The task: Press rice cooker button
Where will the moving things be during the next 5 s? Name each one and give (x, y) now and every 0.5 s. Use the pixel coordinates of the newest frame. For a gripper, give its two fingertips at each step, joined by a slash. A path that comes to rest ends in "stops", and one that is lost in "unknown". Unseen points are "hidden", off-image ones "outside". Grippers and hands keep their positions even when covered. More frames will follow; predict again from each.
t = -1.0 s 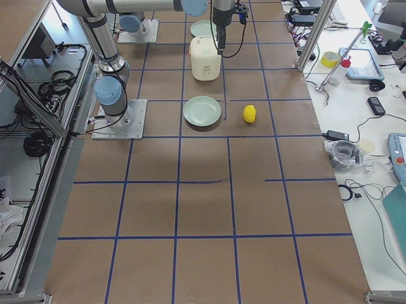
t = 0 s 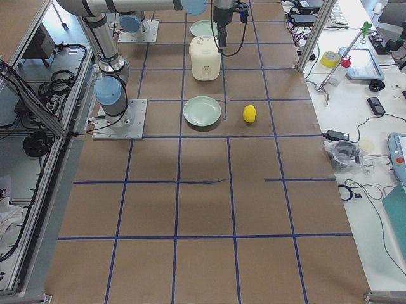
cream rice cooker lid: (206, 46) (206, 46) (206, 46) (206, 46) (206, 46) (206, 46) (206, 46) (206, 46) (206, 46) (205, 45) (205, 38)
black robot gripper: (221, 53)/(221, 51) (220, 53)/(220, 51) (220, 53)/(220, 51) (219, 51)/(219, 50) (215, 46)/(215, 45) (213, 48)/(213, 46) (211, 49)/(211, 48) (209, 50)/(209, 49) (208, 52)/(208, 50) (207, 52)/(207, 51) (211, 47)/(211, 46)

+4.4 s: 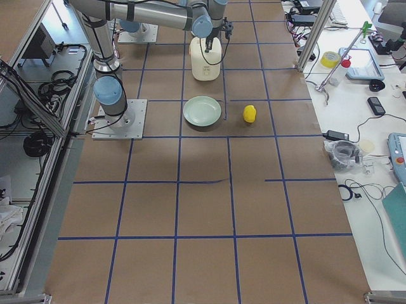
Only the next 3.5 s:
cream rice cooker lid: (206, 46) (205, 39) (204, 32) (204, 26) stops
black robot gripper: (207, 53)/(207, 51) (211, 48)/(211, 47) (214, 44)/(214, 43) (218, 39)/(218, 38) (222, 47)/(222, 46) (226, 56)/(226, 54) stops

